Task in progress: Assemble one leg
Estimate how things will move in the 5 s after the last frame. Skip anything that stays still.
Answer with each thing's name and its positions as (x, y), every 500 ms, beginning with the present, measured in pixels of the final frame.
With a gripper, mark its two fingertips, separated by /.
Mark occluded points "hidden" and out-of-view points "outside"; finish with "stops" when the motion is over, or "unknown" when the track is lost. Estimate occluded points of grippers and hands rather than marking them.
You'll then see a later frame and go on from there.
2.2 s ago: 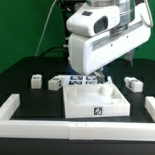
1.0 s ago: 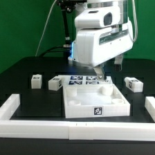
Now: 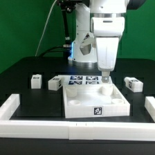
white square tabletop: (95, 101) (95, 101) (95, 101) (95, 101) (95, 101) (95, 101) (104, 105) (113, 109) (121, 111) stops
robot gripper: (105, 83)/(107, 73) (104, 87)/(102, 77) (96, 93)/(94, 84) (90, 95)/(89, 87) (86, 94)/(86, 88) (85, 93)/(85, 90) (94, 97)/(94, 94) (103, 101)/(102, 98) (115, 104)/(114, 101) (115, 108)/(113, 97) (116, 101)/(114, 90)

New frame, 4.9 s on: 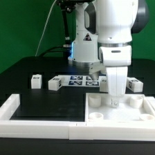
white table leg with tags: (134, 85) (134, 85) (134, 85) (134, 85) (134, 85) (134, 85) (134, 85) (134, 85) (136, 79) (139, 72) (139, 73)
robot gripper: (115, 107)/(113, 95) (118, 84)/(119, 75) (113, 85)/(126, 77) (121, 83)/(143, 78) (123, 84)/(146, 79) (123, 85)/(145, 81) (124, 86)/(144, 83) (128, 86)/(140, 84) (130, 80)/(141, 78) (132, 72)/(143, 70) (132, 73)/(144, 70)

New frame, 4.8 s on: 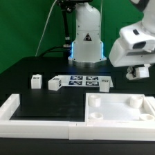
white table leg with tags: (138, 73) (141, 73) (140, 74) (136, 75) (137, 79) (141, 84) (146, 89) (152, 95) (150, 97) (148, 99) (148, 101)
robot gripper: (132, 73)/(142, 70) (133, 73)/(146, 70) (130, 75)/(145, 72) (125, 76)/(142, 74) (125, 80)/(143, 77) (129, 85)/(147, 83) (134, 90)/(150, 88) (141, 95)/(154, 92) (139, 96)/(154, 94) (137, 99)/(154, 96) (135, 100)/(154, 97)

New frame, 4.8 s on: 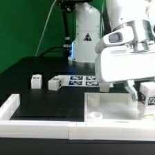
robot gripper: (136, 101)/(154, 98) (134, 98)/(154, 95) (132, 96)/(154, 92) (130, 95)/(154, 89) (129, 96)/(154, 88) (125, 99)/(154, 91) (133, 99)/(154, 93) (140, 97)/(154, 95) (140, 95)/(154, 96) (140, 92)/(154, 97) (134, 94)/(154, 98)

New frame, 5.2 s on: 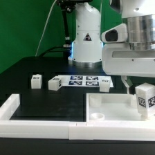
robot gripper: (131, 94)/(154, 98) (132, 99)/(154, 92) (139, 99)/(154, 93) (140, 96)/(153, 96) (140, 94)/(153, 99) (137, 92)/(154, 100) (133, 94)/(154, 98) (133, 97)/(154, 94) (138, 98)/(154, 94) (140, 97)/(154, 96) (140, 95)/(154, 99)

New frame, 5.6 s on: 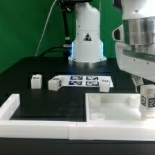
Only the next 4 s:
robot gripper: (139, 92)/(154, 102) (136, 96)/(154, 97) (135, 98)/(154, 94) (142, 98)/(154, 95) (138, 96)/(154, 100) (140, 94)/(154, 101) (134, 94)/(154, 100) (131, 98)/(154, 96) (138, 99)/(154, 95)

